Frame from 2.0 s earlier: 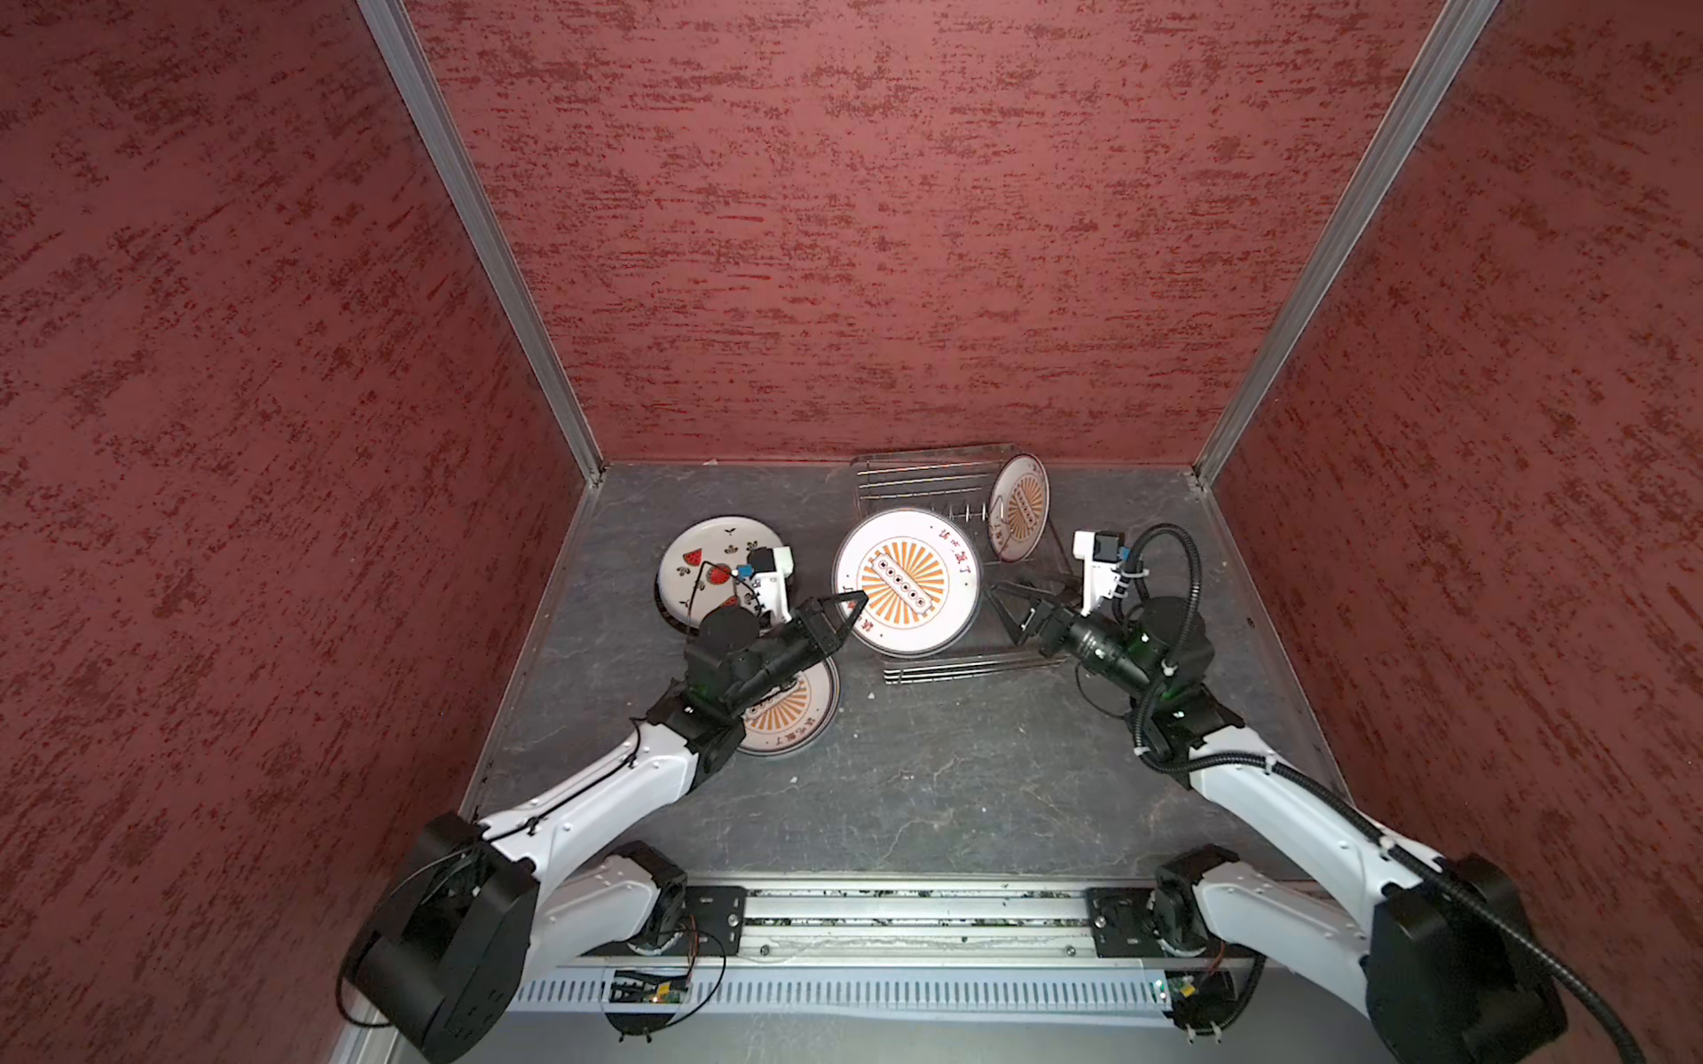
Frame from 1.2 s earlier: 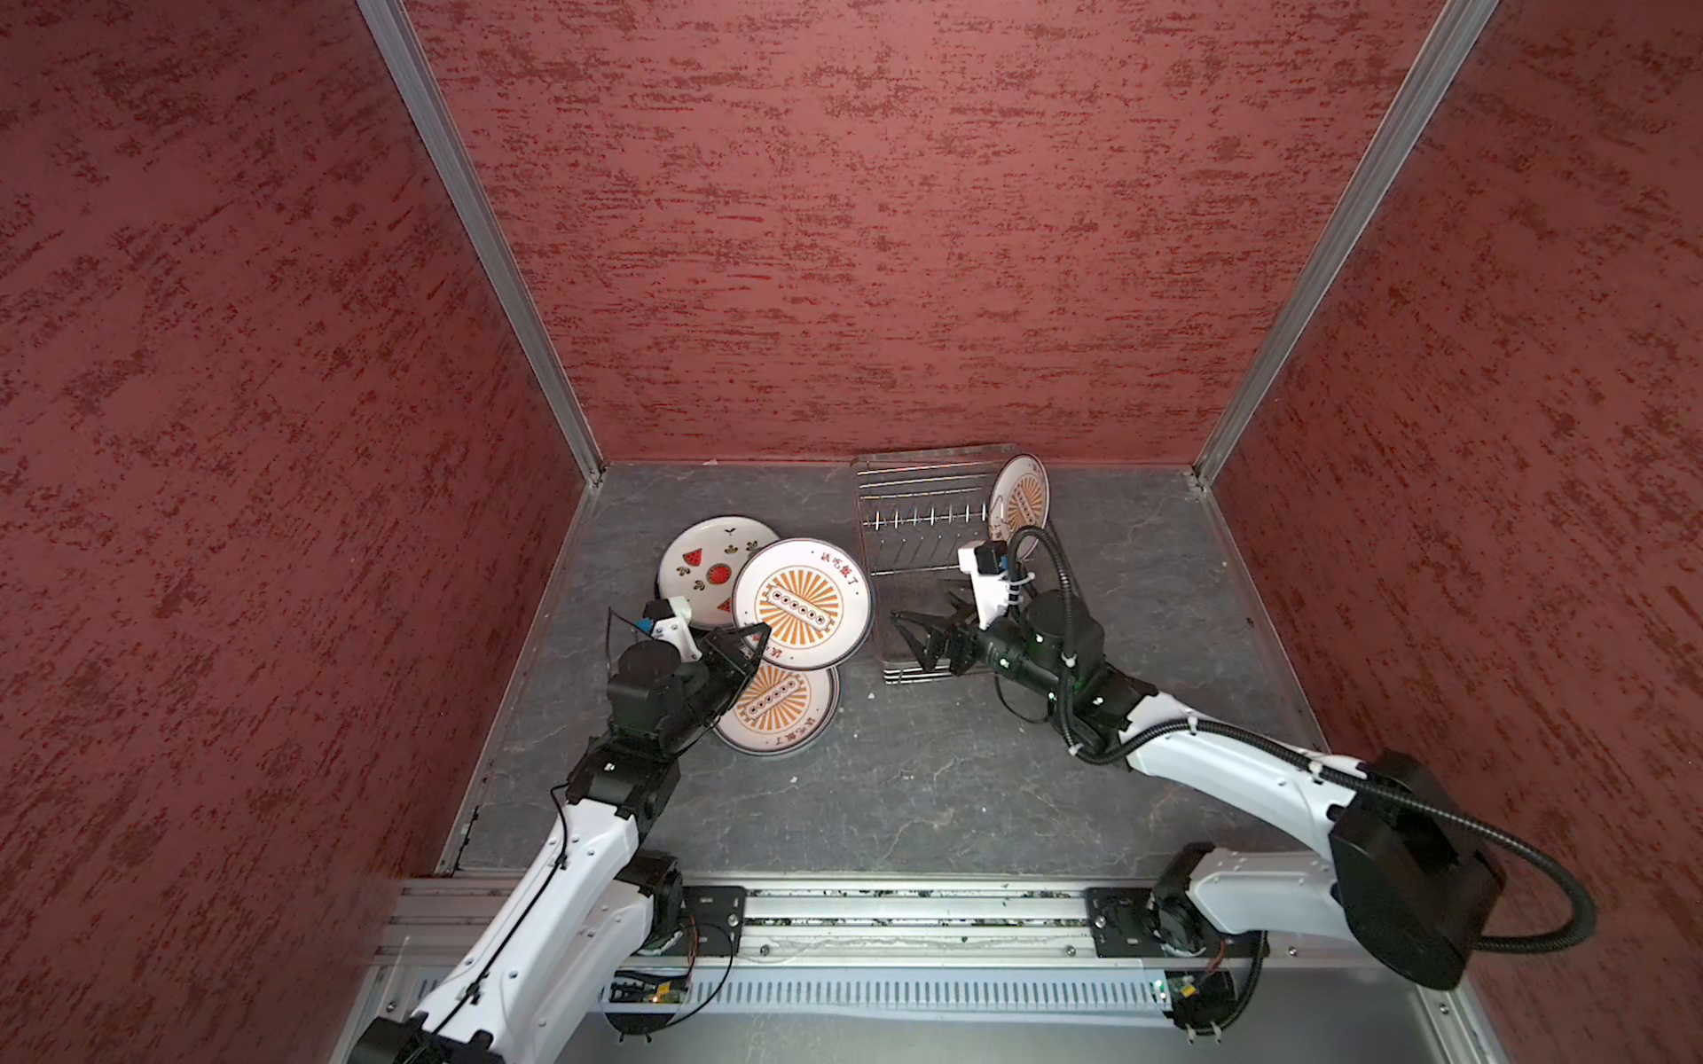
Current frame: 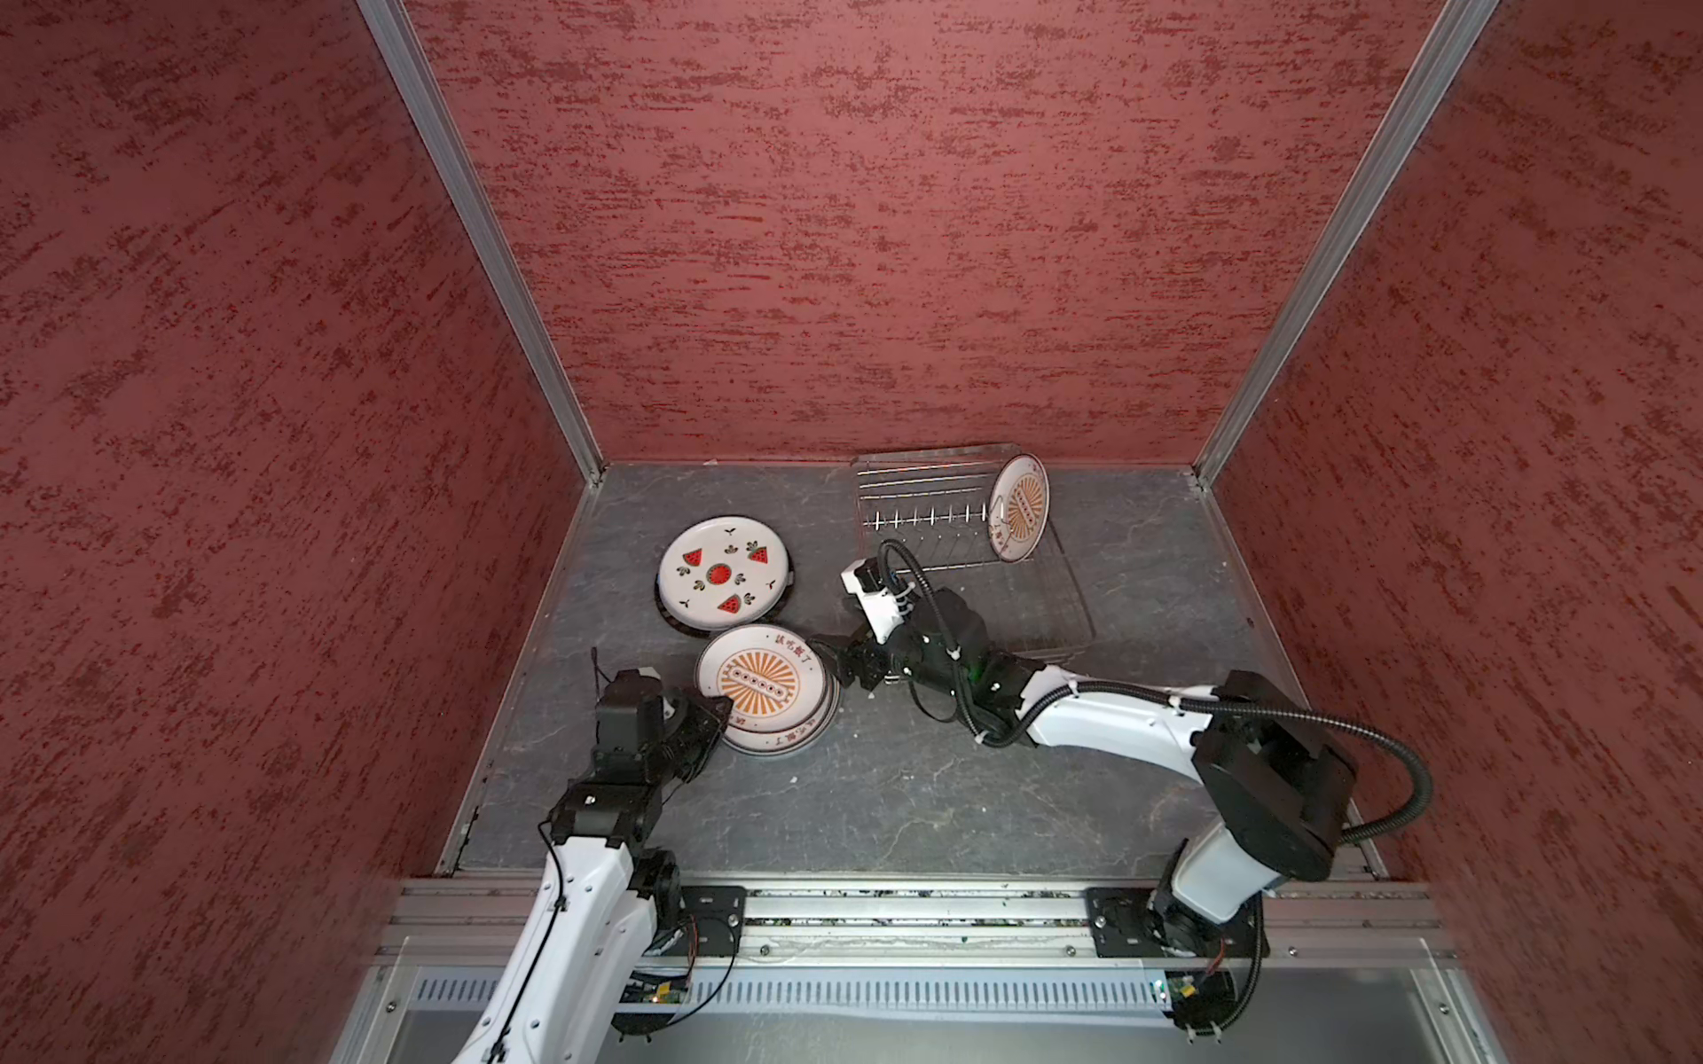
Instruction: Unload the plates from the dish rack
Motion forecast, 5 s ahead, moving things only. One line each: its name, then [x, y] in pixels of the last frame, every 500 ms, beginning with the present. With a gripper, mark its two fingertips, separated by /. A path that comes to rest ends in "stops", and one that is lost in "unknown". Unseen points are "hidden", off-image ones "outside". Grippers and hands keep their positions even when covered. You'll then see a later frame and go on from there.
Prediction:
robot's left gripper: [730, 704]/[731, 701] [733, 718]/[735, 714] [729, 728]/[736, 713] [715, 731]/[729, 703] [714, 732]/[732, 703] [707, 730]/[732, 692] [690, 719]/[728, 667] [776, 634]/[821, 612] [889, 587]/[935, 579] [936, 591]/[982, 585] [946, 597]/[990, 587]
robot's right gripper: [805, 641]/[840, 607] [803, 649]/[838, 616] [803, 649]/[838, 617] [804, 650]/[840, 618] [805, 649]/[841, 617] [806, 647]/[842, 616] [836, 628]/[889, 592] [962, 513]/[1027, 506] [1003, 462]/[1061, 471] [1030, 465]/[1065, 472] [1038, 478]/[1050, 480]

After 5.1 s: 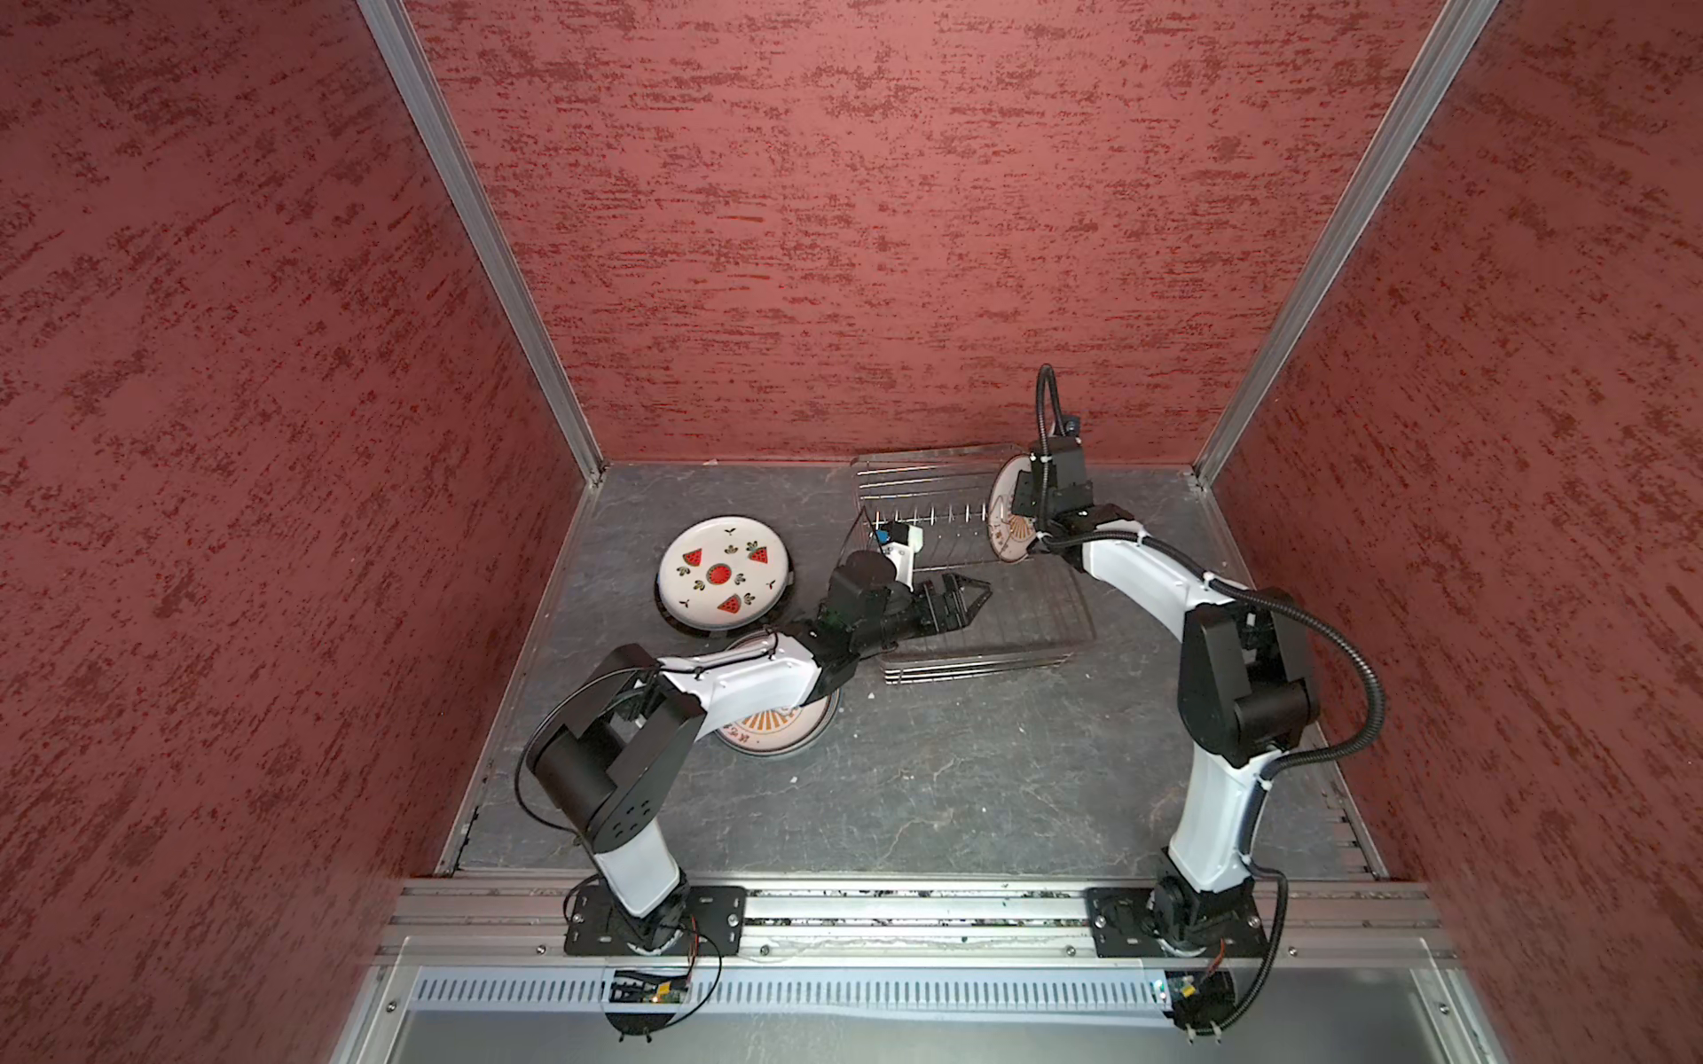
white plate with orange sunburst: [1017, 508] [1011, 513] [1014, 515] [1019, 513] [1034, 483] [1014, 510] [987, 551] [970, 577] stops
robot's left gripper: [946, 600]/[990, 590] [943, 597]/[986, 584] [942, 593]/[983, 581] [932, 600]/[973, 586] [919, 596]/[960, 585] [896, 594]/[931, 592] [894, 595]/[922, 597] [905, 598]/[914, 599] stops
robot's right gripper: [1041, 480]/[1049, 481] [1048, 493]/[1052, 493] [1052, 497]/[1055, 497] [1055, 477]/[1057, 477] [1080, 471]/[1083, 471] [1065, 509]/[1068, 509] [1045, 550]/[1047, 550] [1034, 567]/[1035, 567] [1027, 572]/[1028, 572] [1025, 576]/[1026, 576] [1004, 590]/[1031, 580]

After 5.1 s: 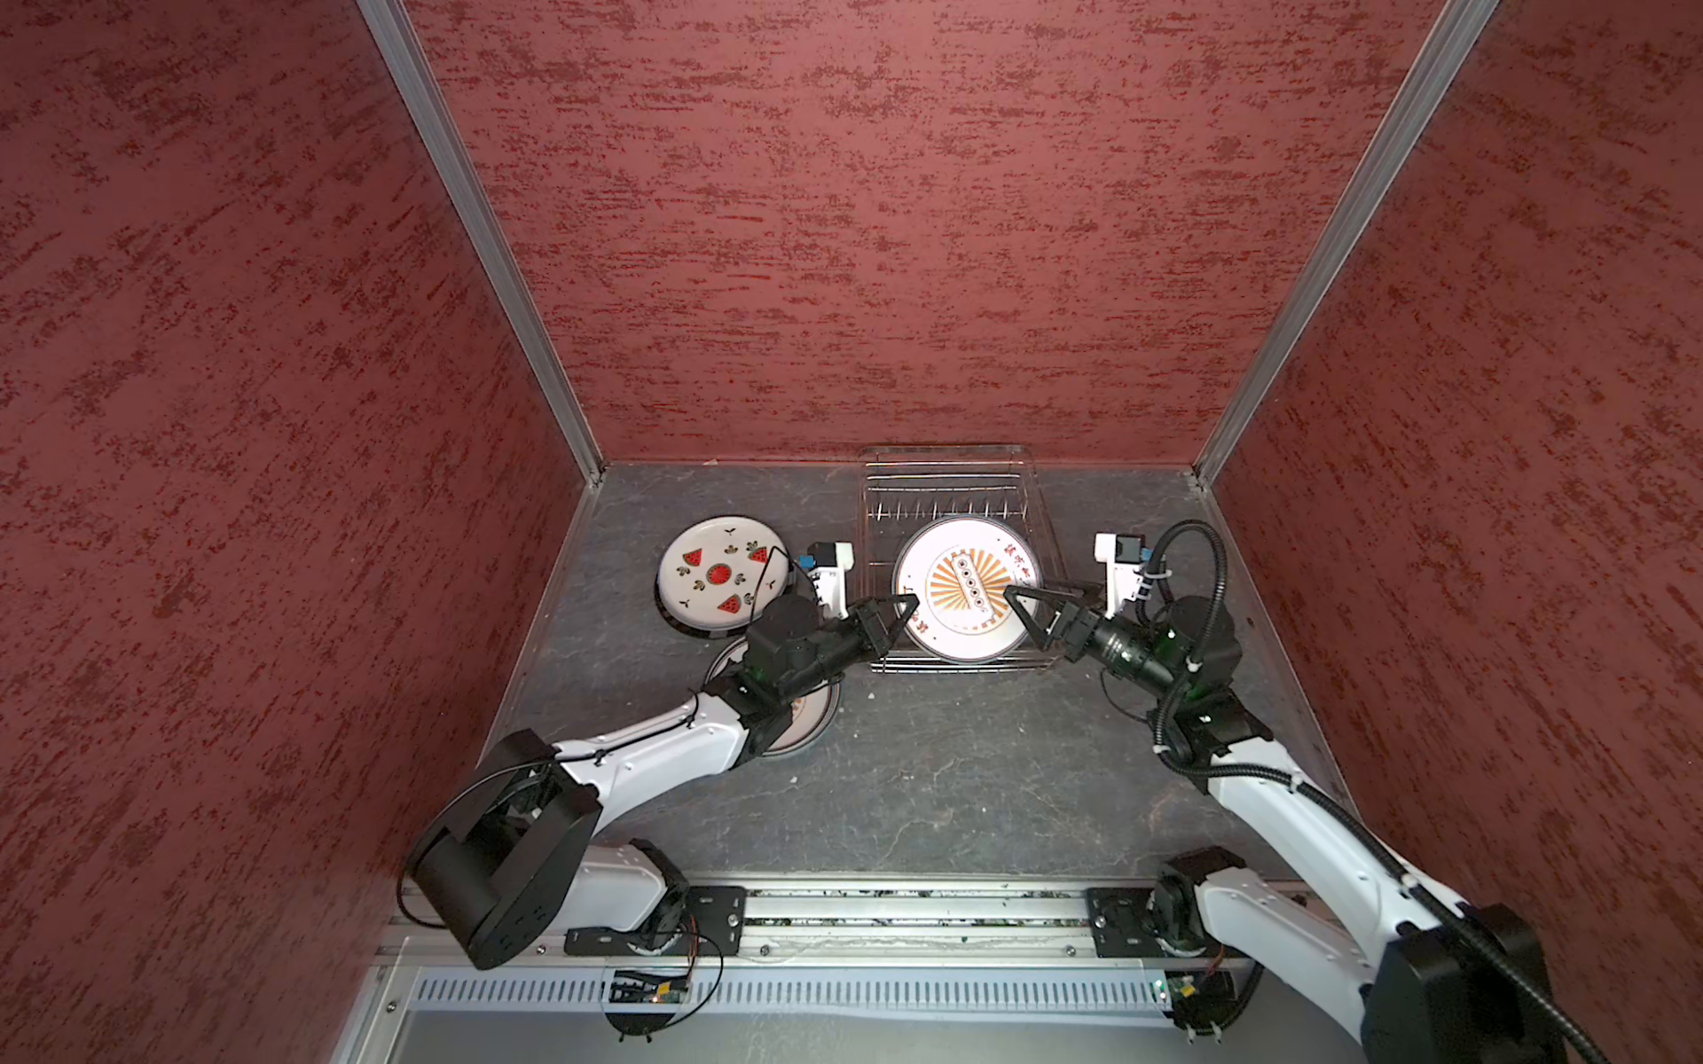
white plate with orange sunburst: [966, 588] [918, 588] [842, 588] [782, 601] [771, 645] [766, 677] stops
robot's left gripper: [915, 600]/[917, 600] [876, 590]/[878, 589] [801, 602]/[802, 601] [745, 636]/[746, 634] [732, 679]/[734, 676] [732, 710]/[733, 706] [736, 719]/[738, 712] [735, 730]/[740, 715] [731, 737]/[742, 703] [723, 736]/[735, 699] [709, 739]/[721, 702]
robot's right gripper: [1005, 591]/[1032, 581] [1008, 590]/[1037, 582] [1006, 591]/[1037, 580] [936, 643]/[976, 615] [907, 656]/[950, 621] [891, 660]/[933, 623] [878, 661]/[920, 622] stops

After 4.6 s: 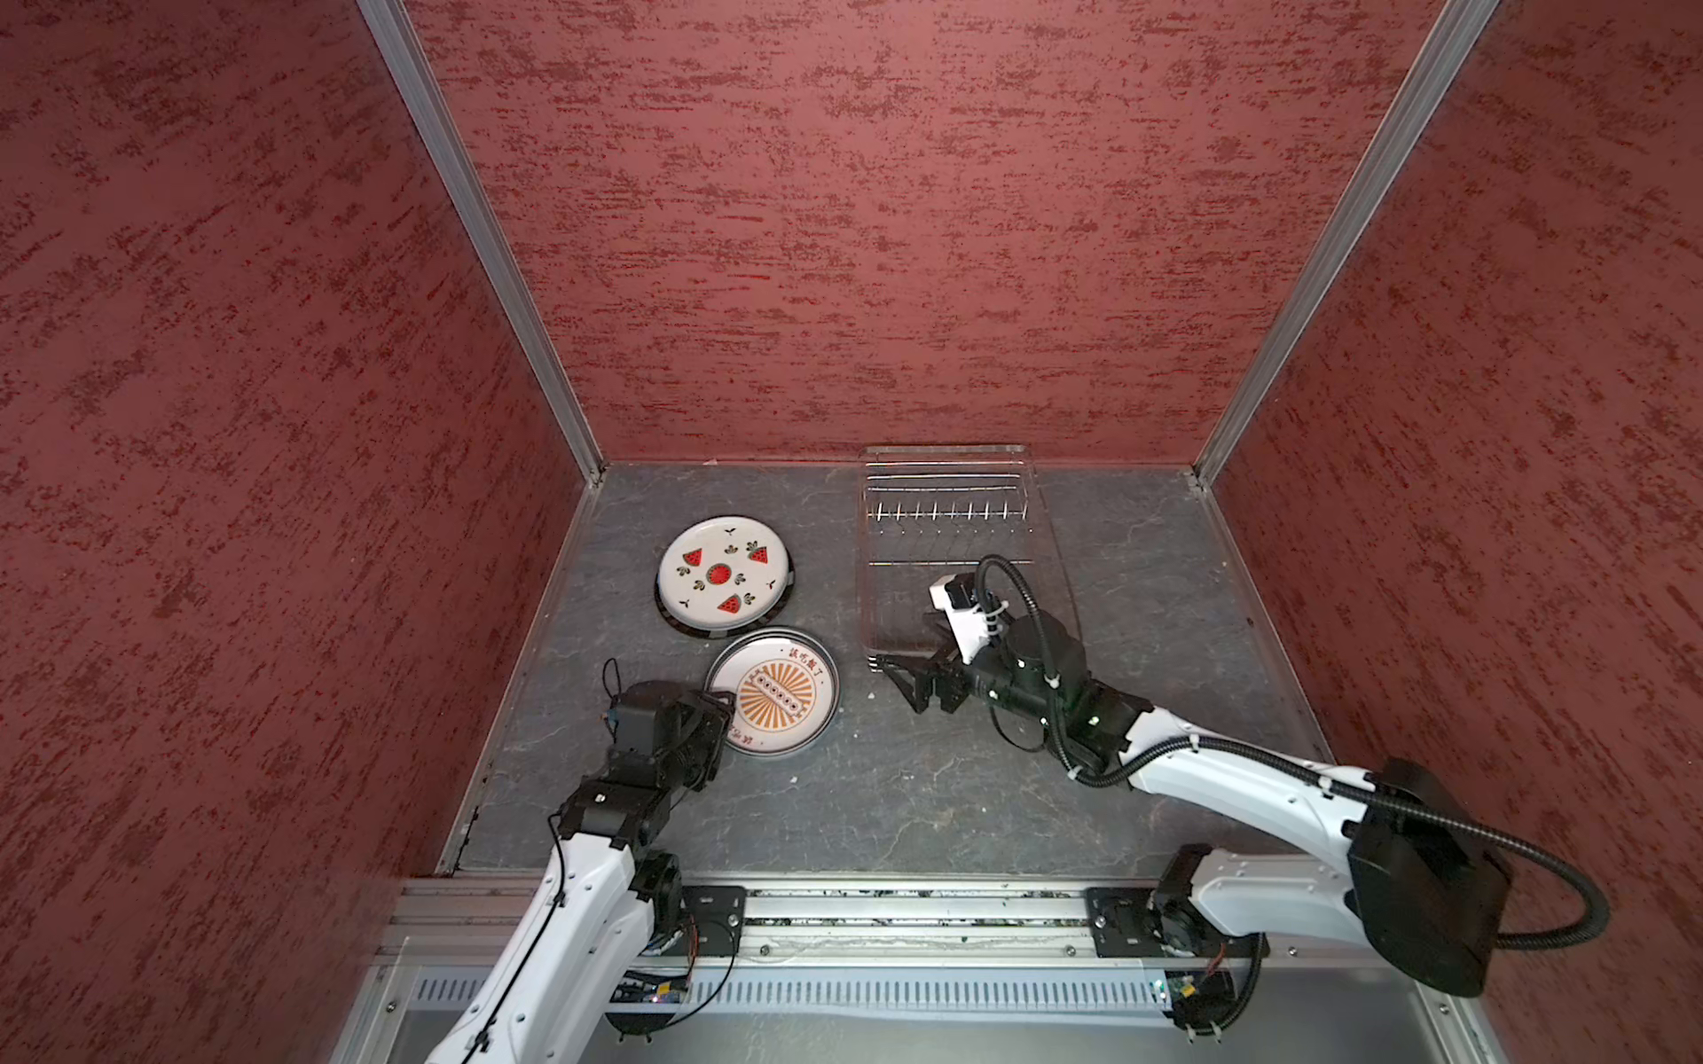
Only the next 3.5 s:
robot's left gripper: [721, 734]/[733, 698] [706, 740]/[719, 702] [725, 740]/[737, 703] [694, 706]/[723, 652] [606, 616]/[662, 572] [597, 661]/[660, 628] [618, 625]/[678, 601] [654, 593]/[716, 583]
robot's right gripper: [876, 661]/[920, 622] [877, 661]/[920, 622] [879, 657]/[924, 619] [924, 597]/[984, 579] [1119, 520]/[1179, 542] [1141, 588]/[1199, 606] [1122, 590]/[1181, 604] [1122, 590]/[1187, 606]

